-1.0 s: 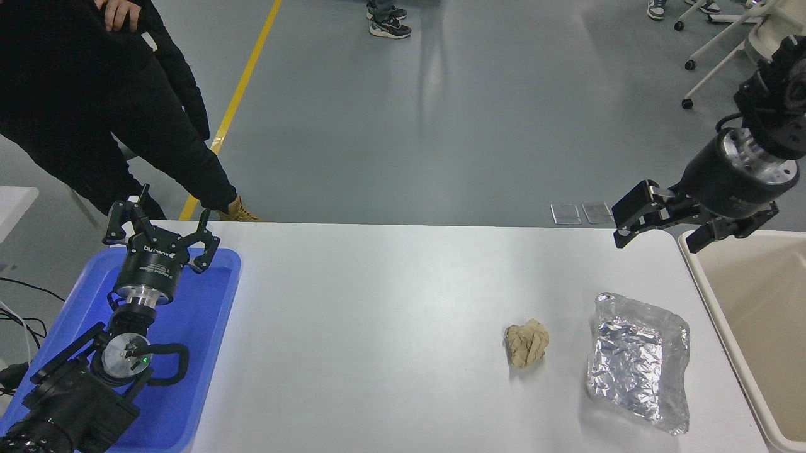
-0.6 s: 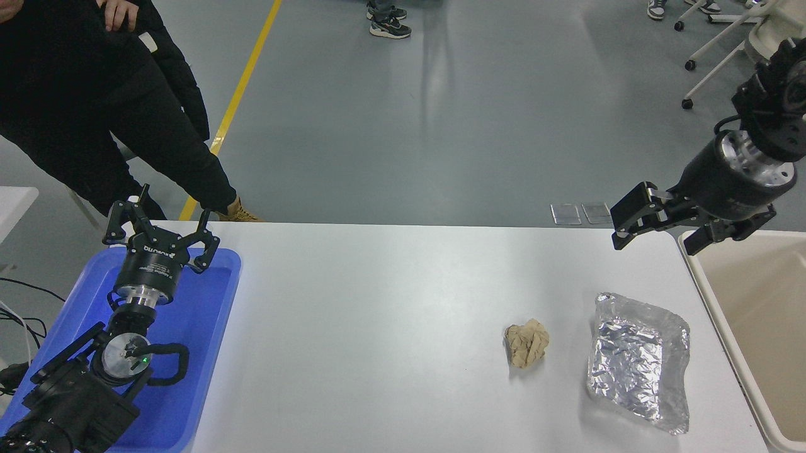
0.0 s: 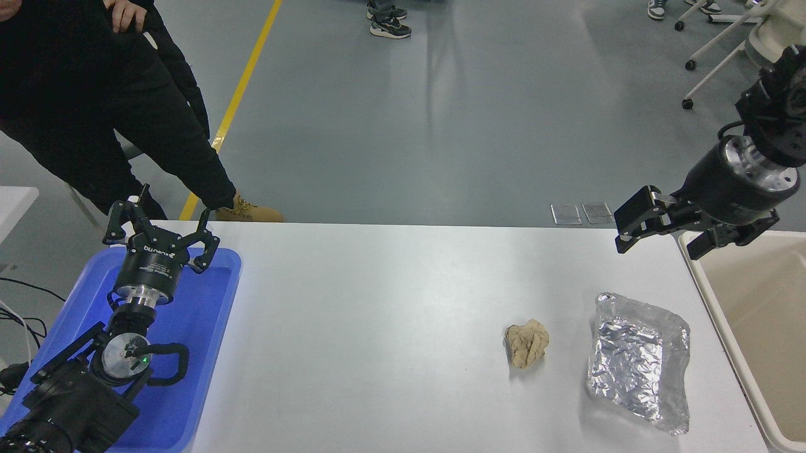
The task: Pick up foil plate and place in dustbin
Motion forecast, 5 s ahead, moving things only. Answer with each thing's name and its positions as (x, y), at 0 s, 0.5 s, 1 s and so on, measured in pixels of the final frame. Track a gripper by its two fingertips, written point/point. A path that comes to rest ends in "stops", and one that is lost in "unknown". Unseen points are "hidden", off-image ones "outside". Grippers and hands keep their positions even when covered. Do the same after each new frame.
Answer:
crumpled foil plate: (640, 361) (640, 361) (640, 361) (640, 361) (640, 361) (640, 361) (640, 361) (647, 365) (657, 349) (678, 285) (700, 203)
robot's right gripper: (626, 248)/(694, 254) (638, 241)/(706, 249) (672, 231)/(742, 246) (713, 261)/(782, 282) (699, 317)/(760, 340) (684, 348)/(740, 373) (672, 365)/(714, 385) (686, 374)/(686, 374) (679, 358)/(679, 358) (713, 276)/(713, 276) (738, 181)/(738, 181)

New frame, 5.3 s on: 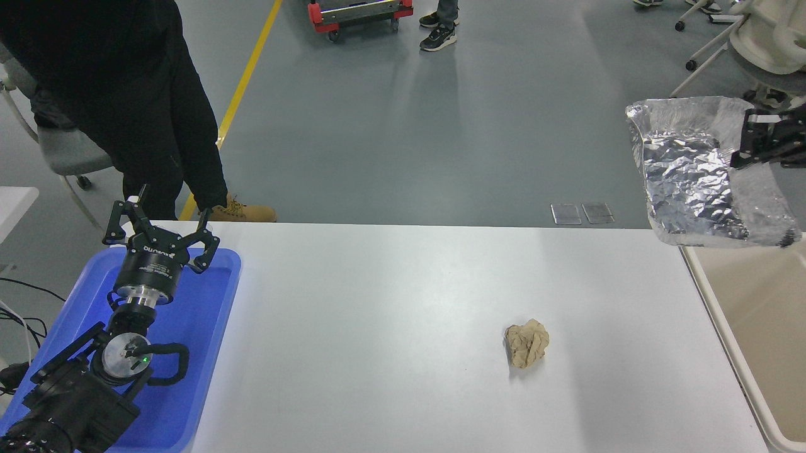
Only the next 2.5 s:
crumpled foil plate: (707, 172) (742, 191) (778, 229) (796, 288) (781, 354) hidden
robot's right gripper: (740, 163)/(740, 163) (781, 171)/(781, 171) outside outside outside outside

